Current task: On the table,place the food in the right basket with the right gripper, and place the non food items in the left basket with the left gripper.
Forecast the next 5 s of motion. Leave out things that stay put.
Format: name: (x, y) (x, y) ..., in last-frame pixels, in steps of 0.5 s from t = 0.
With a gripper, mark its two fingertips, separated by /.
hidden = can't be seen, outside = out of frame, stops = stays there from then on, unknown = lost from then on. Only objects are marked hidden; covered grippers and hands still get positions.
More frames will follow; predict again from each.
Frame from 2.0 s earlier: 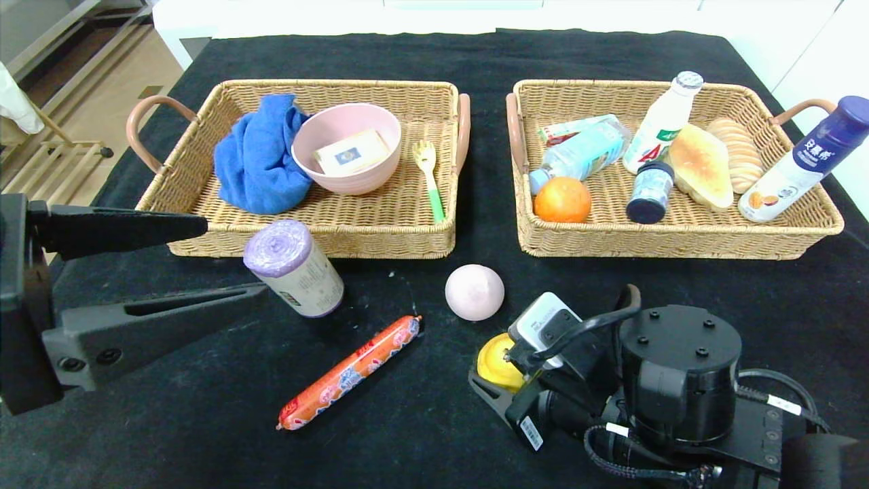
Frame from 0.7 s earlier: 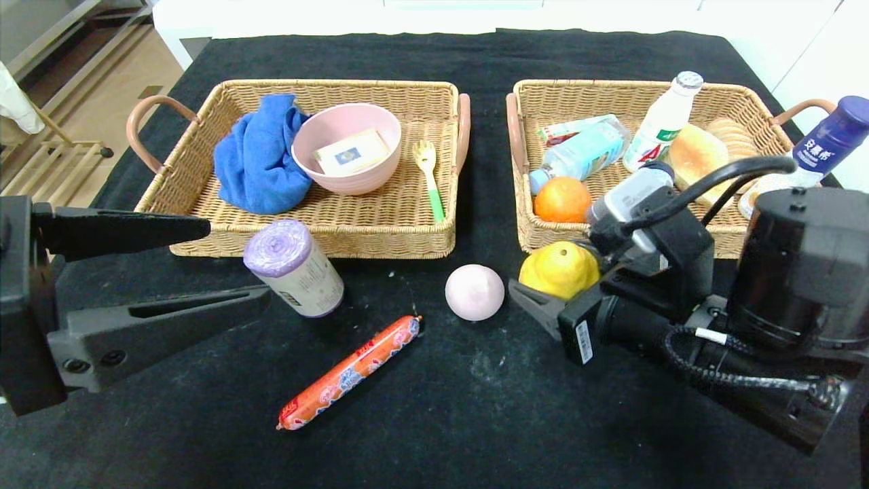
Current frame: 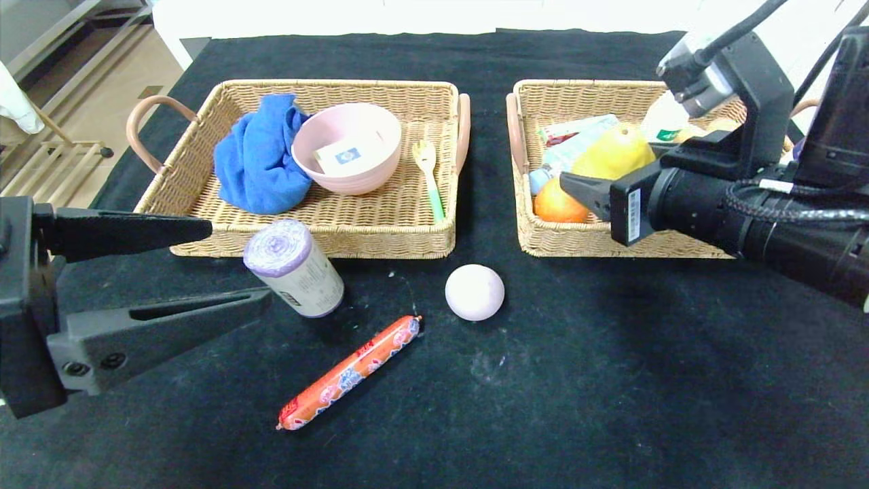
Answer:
yellow pear: (614, 156) (626, 103) (610, 92) (593, 86) (582, 93) (577, 96) (566, 108) (548, 129) stops
right gripper: (561, 178)/(626, 141) (579, 124)/(635, 95) (568, 111)/(619, 84) (555, 102)/(602, 77) (547, 109)/(594, 84) (543, 109)/(597, 83) (540, 109)/(599, 81) (541, 110)/(601, 80) (541, 123)/(605, 88) (531, 150)/(601, 114) (513, 188)/(583, 148)

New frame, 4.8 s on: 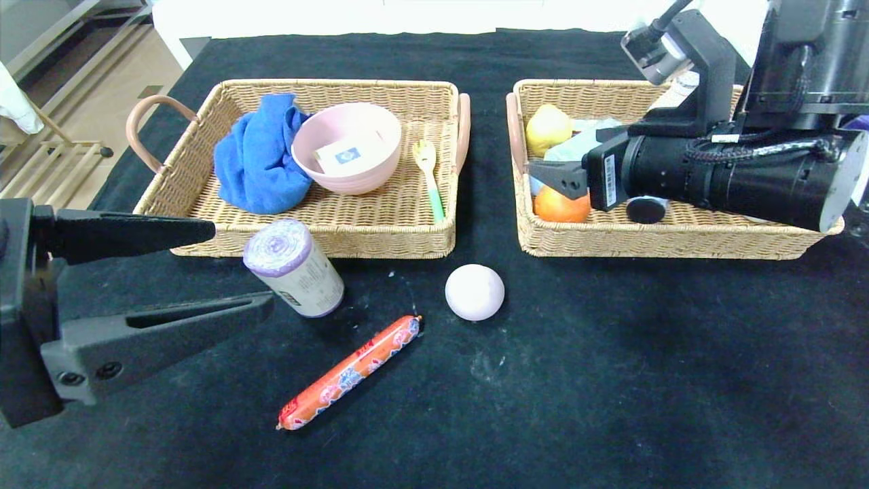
pale pink soft bun: (474, 292) (474, 292) (474, 292) (474, 292) (474, 292) (474, 292) (473, 291) (469, 285) (465, 281) (468, 275) (486, 251)
right gripper: (525, 166)/(599, 129) (494, 220)/(559, 177) (463, 263)/(526, 218) (446, 285)/(507, 238) (439, 297)/(497, 250) (435, 308)/(492, 261) (440, 307)/(486, 269) (451, 300)/(478, 278) (458, 296)/(474, 283) (461, 288)/(478, 276) (476, 262)/(495, 250)

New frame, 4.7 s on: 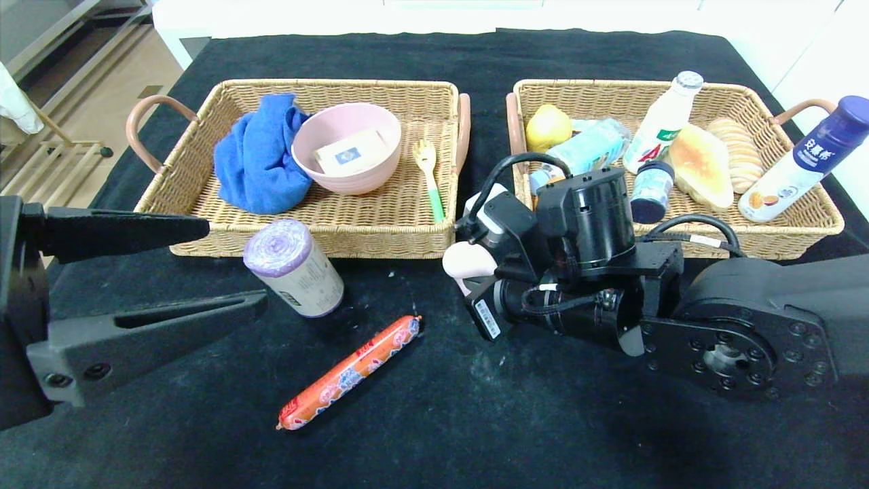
pale pink soft bun: (471, 270) (499, 235) (527, 199) (565, 162) (625, 143) (679, 144) (730, 143) (749, 154) (741, 158) (713, 186) (699, 204)
right gripper: (463, 283)/(481, 270) (488, 245)/(507, 232) (513, 207)/(534, 195) (546, 168)/(569, 156) (605, 149)/(627, 138) (655, 147)/(676, 137) (706, 147)/(725, 138) (724, 159)/(743, 149) (711, 161)/(754, 143) (697, 162)/(764, 139) (691, 162)/(760, 139)

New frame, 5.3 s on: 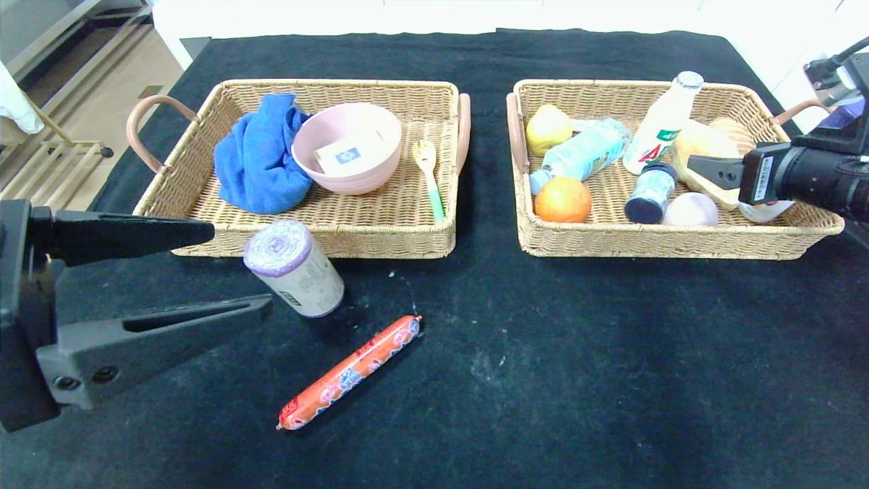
left gripper: (272, 303)/(216, 231) (270, 303)/(215, 231) (270, 306)/(216, 234) (274, 309)/(218, 237) (279, 313)/(222, 243) (281, 316)/(221, 247) (272, 308)/(204, 244) (282, 298)/(200, 243) (295, 291)/(219, 245) (314, 284)/(250, 242) (334, 278)/(281, 239)
right gripper: (687, 162)/(758, 140) (710, 180)/(781, 158) (748, 201)/(816, 179) (767, 228)/(832, 201) (774, 250)/(834, 218) (770, 257)/(830, 223) (766, 262)/(825, 227) stops

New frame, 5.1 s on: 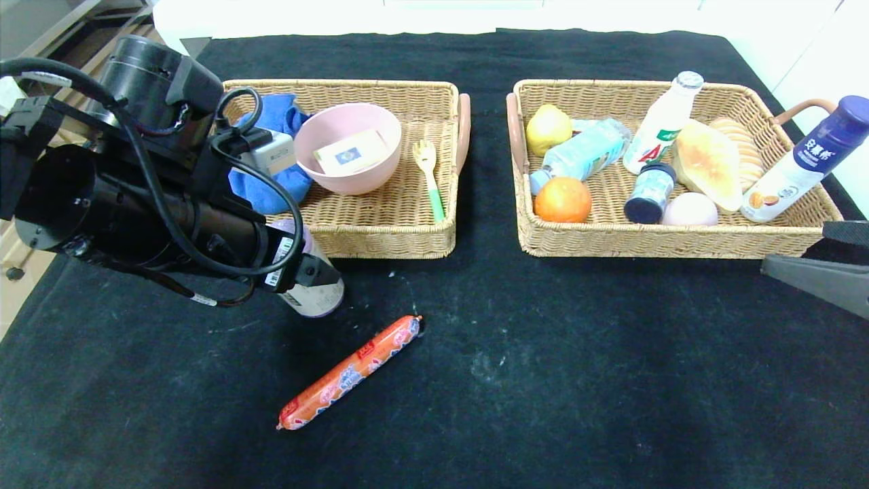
purple roll with white label: (295, 269) (296, 268) (299, 268) (297, 268) (293, 264) (287, 238) (282, 198) (291, 156) (308, 115) (318, 99) (324, 104)
left gripper: (339, 276)/(289, 238) (338, 275)/(296, 243) (331, 272)/(301, 249) (330, 273)/(300, 249) (325, 270)/(295, 245) (321, 245)/(291, 219) (318, 206)/(288, 178) (326, 164)/(297, 136) (339, 122)/(313, 96) (346, 103)/(321, 81) (350, 106)/(326, 86)

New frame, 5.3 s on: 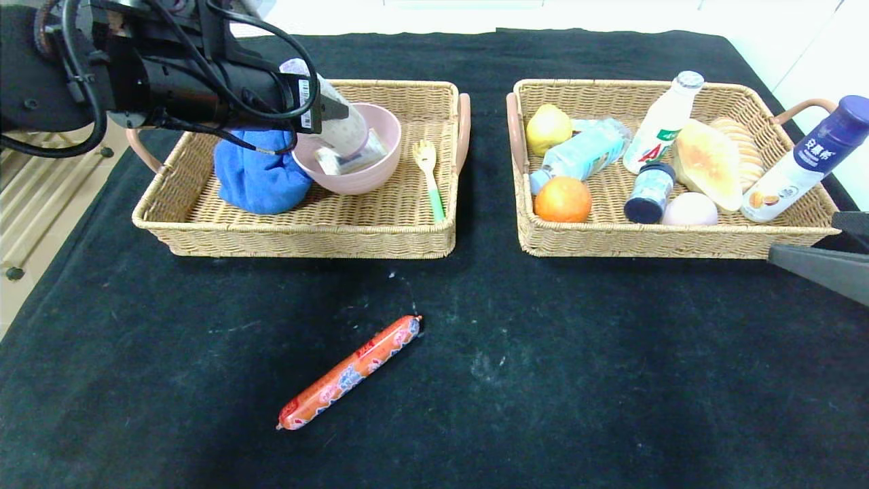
purple roll with white label: (323, 109) (330, 128) (334, 123) stops
left gripper: (349, 110)/(326, 90) (358, 109)/(313, 78) (356, 102)/(311, 71) (351, 89)/(302, 57) (347, 110)/(294, 72) (350, 149)/(294, 107) (360, 199)/(300, 155) (369, 248)/(306, 202) (372, 295)/(314, 246) (374, 341)/(322, 291) (376, 379)/(333, 330)

